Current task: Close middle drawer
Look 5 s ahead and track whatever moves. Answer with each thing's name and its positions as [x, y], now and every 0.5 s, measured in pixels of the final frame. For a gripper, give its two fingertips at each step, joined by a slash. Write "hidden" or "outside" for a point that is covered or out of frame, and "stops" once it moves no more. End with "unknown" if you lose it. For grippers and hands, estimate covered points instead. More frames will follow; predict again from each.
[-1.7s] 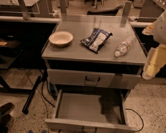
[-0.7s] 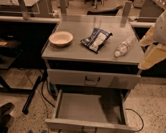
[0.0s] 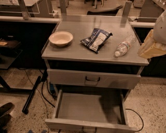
robot gripper with yellow fingers: [139, 55]/[139, 52] [139, 56]/[139, 53] [139, 69]/[138, 66] [138, 88]/[137, 85] [137, 108]/[136, 105] [136, 112]/[134, 108] [128, 124]/[127, 123] [123, 132]/[122, 132] [120, 132]/[119, 132] [115, 132]/[113, 132] [112, 132]/[111, 132]

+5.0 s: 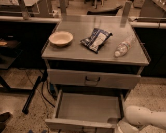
gray drawer with metal handle: [91, 109] [90, 108] [91, 106] [91, 101] [91, 98] [91, 94] [91, 91] [91, 90] [91, 87] stops
robot gripper with yellow fingers: [112, 132]/[111, 132] [108, 132]/[107, 132] [108, 132]/[107, 132] [109, 130]/[107, 128] [109, 124]/[107, 122] [108, 116]/[106, 114] [107, 112]/[106, 109] [107, 109]/[106, 107] [110, 101]/[109, 99] [112, 102]/[111, 100] [117, 107]/[116, 104]

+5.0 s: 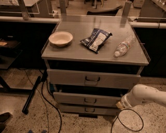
robot gripper with yellow fingers: [117, 107]/[116, 104] [116, 105]/[115, 103] [115, 101]/[114, 99] [115, 98]/[114, 96] [115, 98]/[114, 96] [119, 103]/[118, 101] [121, 104]/[120, 102] [121, 104]/[119, 102] [121, 105]/[120, 103] [121, 103]/[119, 101] [121, 102]/[119, 99]

